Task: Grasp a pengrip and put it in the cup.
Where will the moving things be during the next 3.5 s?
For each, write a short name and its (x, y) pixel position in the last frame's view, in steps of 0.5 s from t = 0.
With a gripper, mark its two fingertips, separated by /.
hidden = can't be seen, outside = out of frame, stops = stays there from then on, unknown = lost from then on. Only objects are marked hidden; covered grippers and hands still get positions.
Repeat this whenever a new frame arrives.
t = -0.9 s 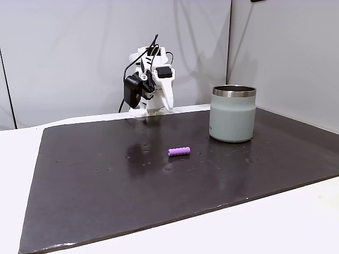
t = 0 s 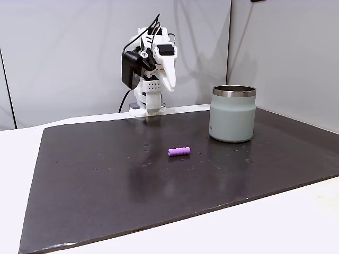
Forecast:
purple pen grip: (179, 152) (179, 152) (181, 146) (188, 116) (196, 86) (206, 63) (226, 71) (238, 76)
white robot gripper: (173, 89)/(172, 92) (174, 118)/(171, 117) (177, 136)/(173, 133) (187, 110)/(183, 107) (196, 83)/(193, 81) (208, 64)/(205, 63) (230, 72)/(223, 71) (243, 77)/(235, 76)

